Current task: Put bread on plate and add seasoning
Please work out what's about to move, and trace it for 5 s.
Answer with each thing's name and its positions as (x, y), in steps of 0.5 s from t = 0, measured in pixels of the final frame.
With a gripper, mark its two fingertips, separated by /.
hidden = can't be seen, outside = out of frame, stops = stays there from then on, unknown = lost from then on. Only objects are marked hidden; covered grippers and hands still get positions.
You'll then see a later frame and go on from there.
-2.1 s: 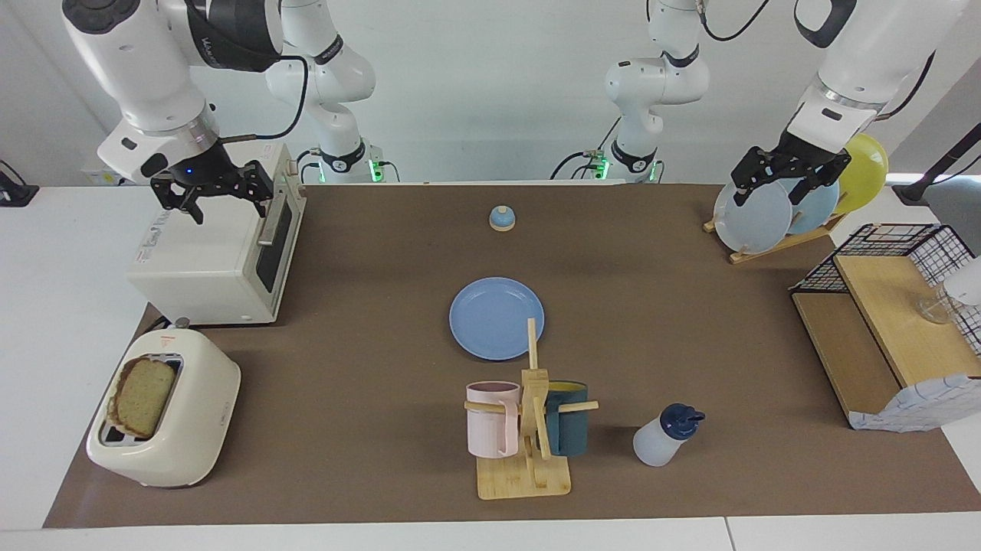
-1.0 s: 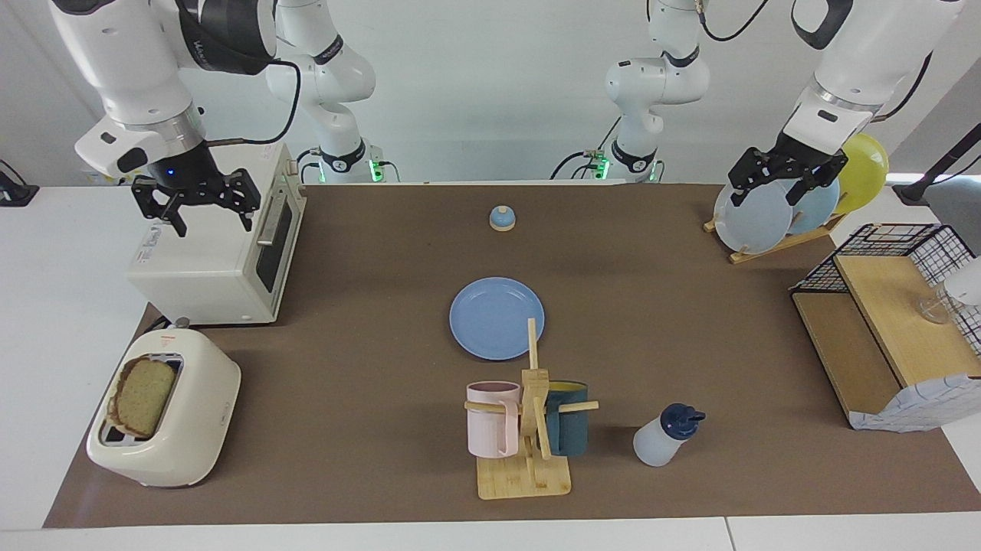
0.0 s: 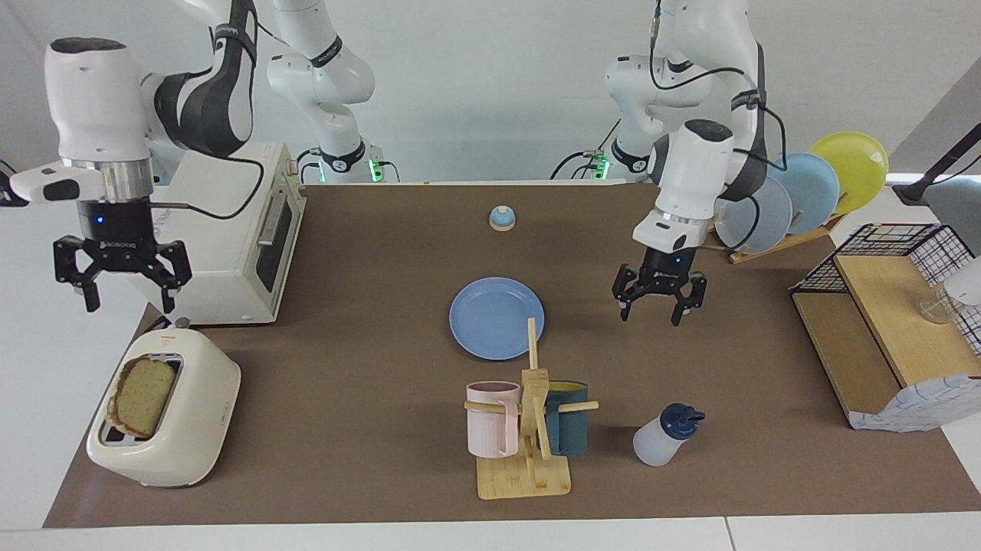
slice of bread: (141, 398) (141, 398) (142, 397) (146, 381) (179, 348) (264, 333) (388, 308) (488, 293) (506, 297) (500, 300) (478, 303)
robot's left gripper: (629, 319)/(676, 323) (619, 359)/(664, 362) (625, 392)/(672, 387) (633, 407)/(680, 401) (633, 421)/(679, 415) (639, 426)/(687, 420) (637, 430)/(684, 426) (633, 435)/(681, 432) (634, 435)/(681, 432) (651, 442)/(676, 440) (654, 443)/(675, 442)
robot's right gripper: (97, 311)/(167, 313) (108, 382)/(169, 384) (129, 392)/(152, 392) (133, 368)/(140, 368) (125, 345)/(131, 344) (231, 318)/(237, 317) (431, 281)/(435, 280) (492, 280)/(495, 279) (502, 287)/(505, 286) (494, 290)/(498, 290) (462, 299)/(465, 298)

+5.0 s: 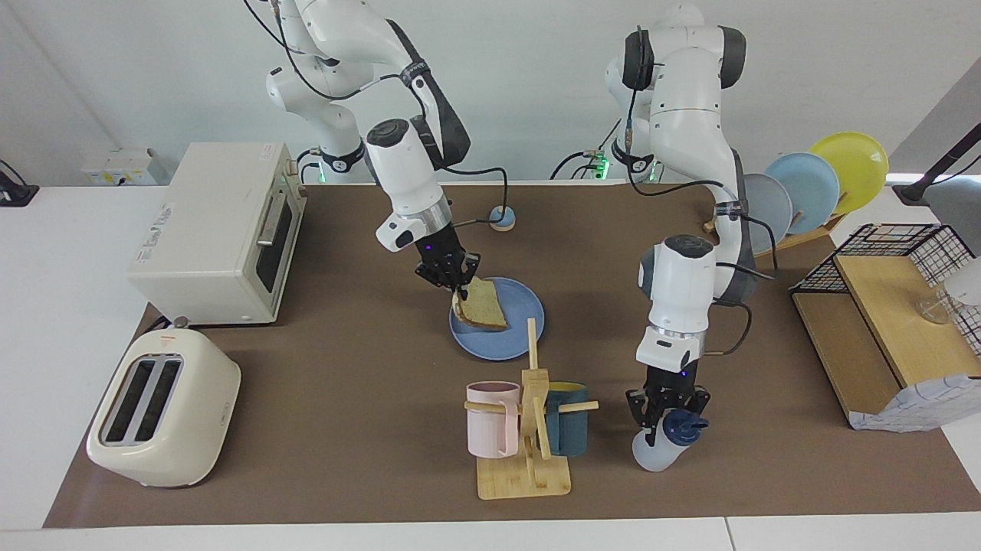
seasoning bottle with blue cap: (665, 441) (692, 417) (674, 320) (633, 227) (593, 191) (578, 184) stops
robot's left gripper: (654, 443)/(675, 441) (681, 416)/(704, 417) (665, 319)/(688, 328) (640, 223)/(654, 238) (583, 183)/(591, 198) stops
robot's right gripper: (462, 299)/(466, 298) (454, 298)/(463, 297) (442, 290)/(484, 283) (447, 232)/(493, 220) (461, 206)/(504, 198) (494, 167)/(539, 157) (535, 154)/(562, 146) (544, 160)/(566, 154) (548, 157)/(568, 152) (554, 157)/(561, 156) (562, 157)/(568, 156)

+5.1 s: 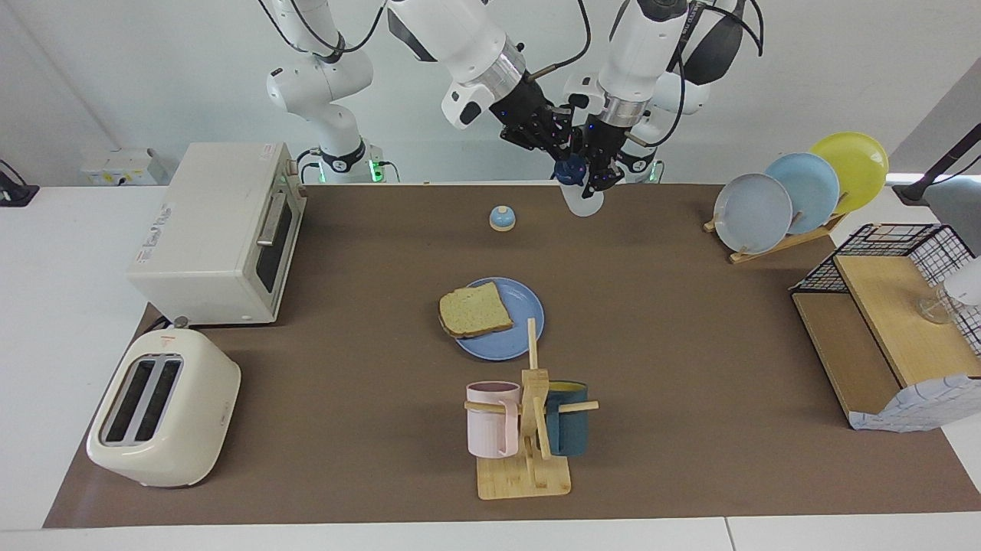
seasoning bottle with blue cap: (579, 187) (573, 184) (581, 194) (588, 218) (569, 254) (550, 280) (547, 287) stops
robot's left gripper: (577, 182)/(587, 196) (570, 179)/(580, 193) (575, 182)/(585, 196) (594, 214)/(604, 226) (574, 248)/(582, 259) (559, 277)/(561, 287) (557, 286)/(555, 296) (558, 287)/(551, 295) stops
robot's right gripper: (562, 157)/(568, 156) (559, 161)/(571, 159) (491, 185)/(539, 176) (322, 220)/(377, 218) (266, 219)/(322, 220) (261, 218)/(315, 219) (258, 218)/(312, 219) (231, 220)/(287, 219) (223, 218)/(281, 215) stops

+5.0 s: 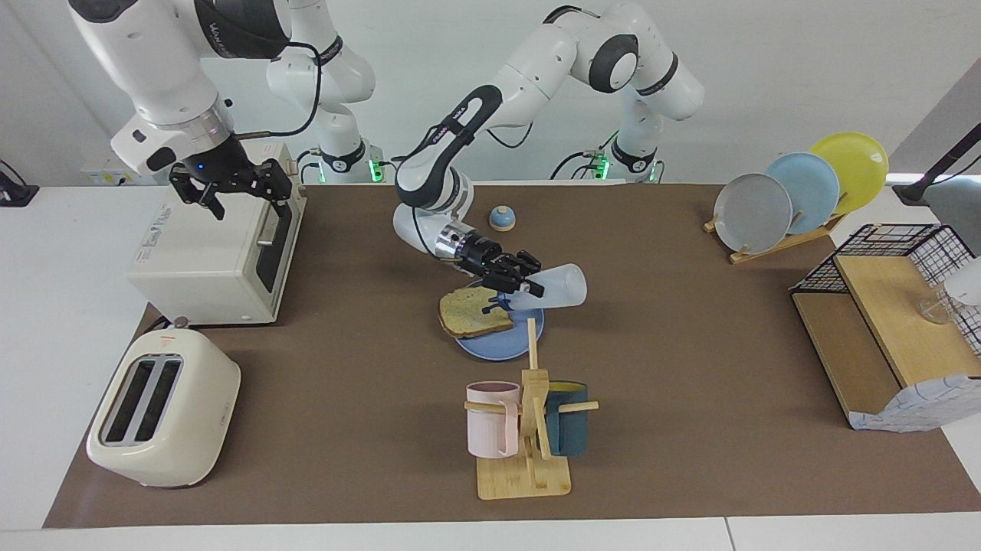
seasoning bottle with blue cap: (544, 289) (573, 306) (537, 288) (555, 295) (584, 296) (630, 287) (664, 321) (668, 372) (656, 402) (648, 412) (654, 415)
robot's left gripper: (555, 286)/(545, 294) (585, 303)/(578, 312) (535, 276)/(525, 284) (573, 297)/(566, 306) (591, 297)/(590, 305) (639, 272)/(658, 278) (651, 329)/(677, 332) (663, 377)/(687, 379) (644, 406)/(666, 408) (637, 412)/(659, 415) (641, 414)/(667, 417)

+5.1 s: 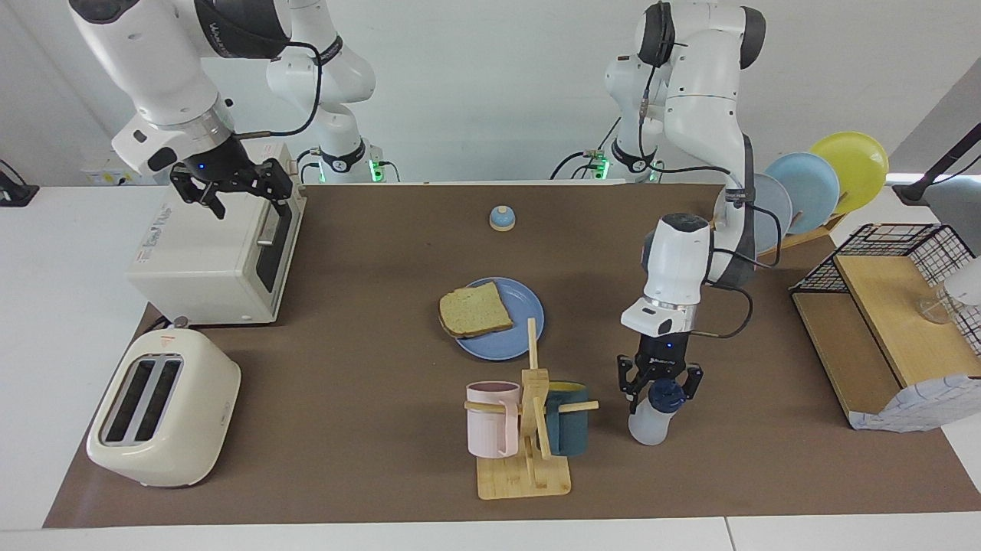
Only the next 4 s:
robot's left gripper: (638, 413)/(670, 417) (630, 408)/(679, 413) (633, 405)/(682, 410) (606, 342)/(652, 347) (590, 270)/(641, 270) (701, 230)/(758, 233) (729, 218)/(786, 225) (728, 203)/(784, 205) (758, 161)/(812, 161)

